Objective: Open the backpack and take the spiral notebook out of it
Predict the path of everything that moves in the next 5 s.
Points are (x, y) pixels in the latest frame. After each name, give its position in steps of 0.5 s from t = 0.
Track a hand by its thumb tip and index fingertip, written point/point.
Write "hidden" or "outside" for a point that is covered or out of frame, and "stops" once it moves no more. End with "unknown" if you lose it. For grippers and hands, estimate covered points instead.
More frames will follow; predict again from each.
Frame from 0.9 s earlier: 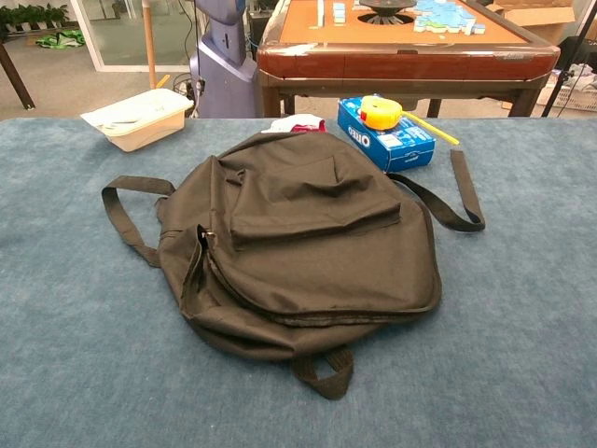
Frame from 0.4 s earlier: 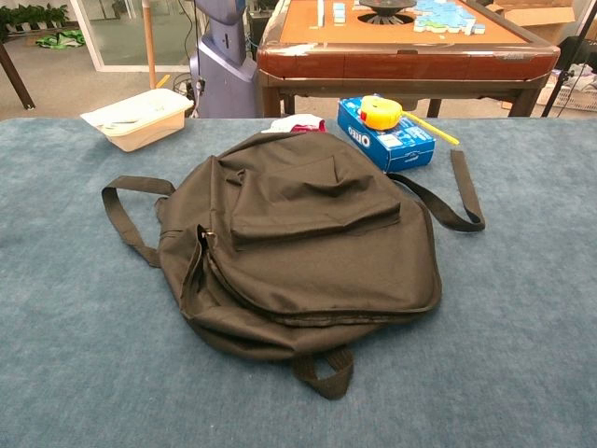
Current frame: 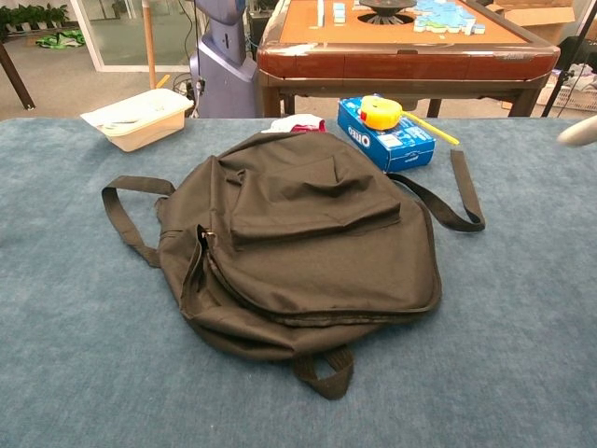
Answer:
black backpack: (297, 246) (297, 246) (297, 246) (297, 246) (296, 246) (296, 242) (297, 233) (298, 226) (297, 226) stops
left robot hand: outside outside outside outside outside outside (71, 202)/(110, 180) (202, 252)/(240, 225) (240, 272)/(290, 234) (239, 276)/(301, 226) (245, 281)/(311, 221)
right robot hand: (595, 250)/(559, 140) (442, 308)/(357, 217) (361, 325)/(291, 245) (338, 311)/(284, 251) (325, 274)/(293, 248) (319, 195)/(301, 181) (313, 119)/(298, 101) (299, 92)/(288, 75) (290, 91)/(280, 76) (296, 101)/(287, 87) (303, 108)/(294, 93)

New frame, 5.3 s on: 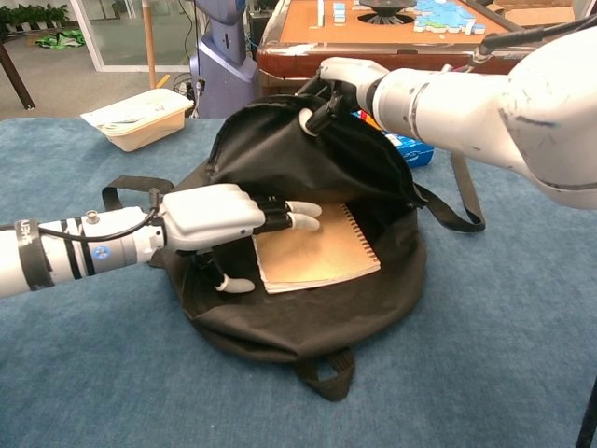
black backpack: (298, 231) (305, 230) (307, 230) (309, 228) (309, 228) (307, 232) (302, 241) stops
brown spiral notebook: (308, 237) (313, 234) (318, 233) (321, 232) (319, 228) (278, 199) (195, 140) (151, 90) (180, 104) (200, 177) (199, 195)
left robot hand: (253, 287)/(318, 226) (269, 283)/(327, 221) (279, 271)/(313, 239) (300, 257)/(314, 236) (312, 230)/(316, 211) (274, 156)/(280, 124) (182, 53)/(194, 22) (135, 6)/(149, 0) (179, 44)/(186, 31) (228, 151)/(255, 94) (110, 161)/(136, 92)
right robot hand: (305, 111)/(297, 96) (311, 108)/(301, 93) (314, 110)/(305, 95) (321, 104)/(313, 90) (330, 103)/(322, 89) (339, 121)/(325, 104) (337, 174)/(297, 125) (404, 193)/(346, 106) (507, 158)/(453, 56) (573, 131)/(527, 27) outside

